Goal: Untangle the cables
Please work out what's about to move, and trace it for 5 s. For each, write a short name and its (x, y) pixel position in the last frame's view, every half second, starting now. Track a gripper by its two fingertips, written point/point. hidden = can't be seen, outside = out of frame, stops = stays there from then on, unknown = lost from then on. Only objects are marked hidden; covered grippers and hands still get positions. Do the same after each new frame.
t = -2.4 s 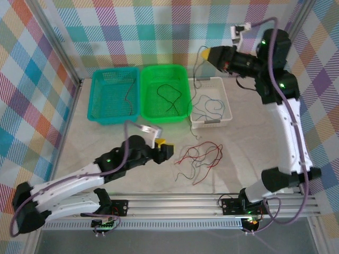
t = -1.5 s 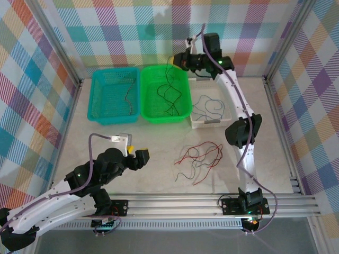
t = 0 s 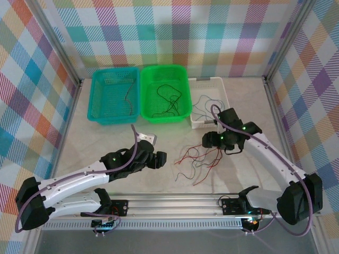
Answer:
red cable: (203, 153) (204, 153) (204, 153) (204, 153) (204, 149) (196, 142) (184, 139) (179, 139) (173, 113) (144, 109) (142, 135)
red cable: (205, 159) (205, 160) (206, 160) (206, 160) (208, 156) (201, 150) (185, 150) (183, 153) stops
black cable: (195, 164) (195, 164) (196, 164) (196, 164) (196, 162) (193, 159) (187, 160) (186, 166) stops
robot's left gripper: (149, 152)/(163, 154) (149, 151)/(163, 154) (148, 152)/(162, 155) (147, 152)/(162, 155) (147, 151)/(161, 154) (147, 150)/(161, 152) (151, 140)/(164, 142) (155, 138)/(167, 141) (146, 139)/(158, 142) (116, 133)/(134, 134) (112, 117)/(133, 115)
robot's right gripper: (205, 143)/(218, 144) (203, 148)/(214, 150) (204, 147)/(215, 149) (207, 146)/(218, 149) (209, 147)/(210, 147) (199, 131)/(199, 131) (186, 135)/(186, 135) (183, 133)/(183, 133) (177, 107)/(177, 107) (147, 105)/(147, 105) (142, 129)/(142, 129)

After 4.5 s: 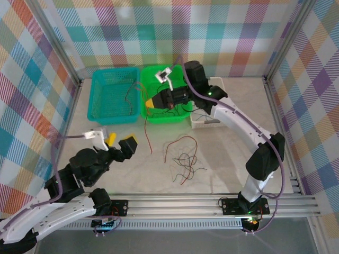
red cable: (144, 109) (142, 135) (145, 140) (145, 138) (145, 142) (143, 139) (132, 120) (121, 106) (116, 104) (113, 106) (112, 106)
robot's left gripper: (116, 134)/(134, 135) (112, 117)/(133, 115) (120, 116)/(133, 113) (128, 120)/(140, 117) (134, 120)/(137, 119) (132, 121)/(132, 121) (108, 105)/(108, 104) (102, 93)/(102, 93) (99, 99)/(99, 98) (93, 100)/(94, 100) (93, 103)/(101, 98)
robot's right gripper: (147, 105)/(147, 104) (142, 129)/(143, 129) (143, 135)/(143, 135) (143, 136)/(143, 136) (144, 137)/(144, 137) (149, 135)/(149, 133) (170, 134)/(174, 128) (185, 153)/(194, 150) (192, 163)/(202, 161) (193, 164)/(203, 163) (194, 162)/(205, 160)

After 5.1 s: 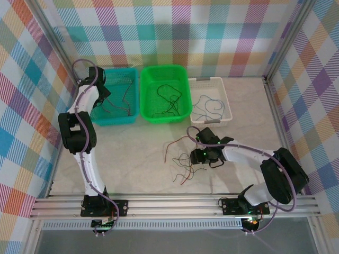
red cable: (184, 153) (185, 153) (177, 151) (175, 148) (175, 150) (175, 153) (173, 157) (176, 159) (177, 157) (174, 155) (148, 114)
black cable: (187, 166) (188, 166) (185, 165) (181, 165) (180, 166) (180, 168) (180, 170) (180, 172) (180, 171) (180, 169) (163, 134)
robot's left gripper: (94, 103)/(103, 95) (102, 90)/(116, 78) (122, 119)/(138, 110) (138, 140)/(153, 134) (153, 136)/(165, 131) (159, 141)/(171, 139) (158, 140)/(169, 139) (164, 143)/(171, 144) (169, 147)/(170, 148) (159, 137)/(159, 137) (142, 105)/(142, 105)
robot's right gripper: (193, 160)/(203, 159) (195, 158)/(201, 157) (189, 153)/(190, 153) (185, 145)/(186, 144) (184, 149)/(184, 149) (183, 152)/(183, 151) (183, 155)/(183, 154) (182, 157)/(182, 157) (184, 154)/(184, 154) (185, 152)/(186, 151) (184, 152)/(189, 148)

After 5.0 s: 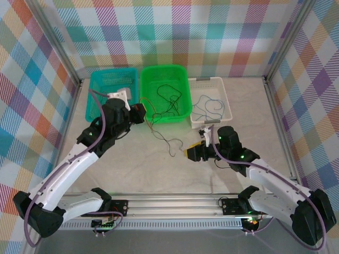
red cable: (148, 114) (146, 102) (146, 104) (142, 99) (108, 84) (108, 93) (109, 100) (113, 104) (115, 105) stops
black cable: (163, 134) (159, 126) (155, 122) (156, 122) (174, 140) (175, 111) (167, 105) (162, 97) (161, 79) (161, 84) (161, 95)
robot's left gripper: (142, 106)/(142, 106) (140, 92)/(140, 92) (140, 95)/(140, 94) (134, 91)/(134, 91) (100, 75)/(101, 75) (100, 78)/(100, 78) (100, 82)/(100, 82) (108, 93)/(109, 93) (107, 106)/(116, 98) (104, 105)/(115, 95) (96, 106)/(109, 92)
robot's right gripper: (184, 152)/(189, 148) (167, 147)/(174, 142) (150, 131)/(159, 126) (153, 129)/(154, 129) (166, 141)/(167, 140) (164, 107)/(165, 107) (158, 100)/(158, 100) (149, 89)/(149, 88) (150, 69)/(151, 69) (150, 76)/(150, 75) (154, 87)/(154, 87)

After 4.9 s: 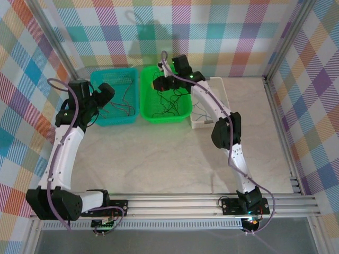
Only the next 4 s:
black cable: (161, 94) (162, 100) (160, 104) stops
robot's left gripper: (96, 104)/(109, 91) (98, 120)/(112, 106) (99, 125)/(113, 111) (97, 126)/(112, 113) (93, 130)/(108, 116) (94, 132)/(112, 122) (95, 131)/(114, 122) (95, 131)/(113, 123) (102, 129)/(120, 125)
robot's right gripper: (153, 86)/(153, 86) (159, 96)/(159, 96) (161, 99)/(164, 99) (164, 79)/(174, 77) (195, 95)/(215, 87) (228, 125)/(247, 128) (227, 122)/(245, 124) (228, 127)/(245, 129) (226, 122)/(243, 123)

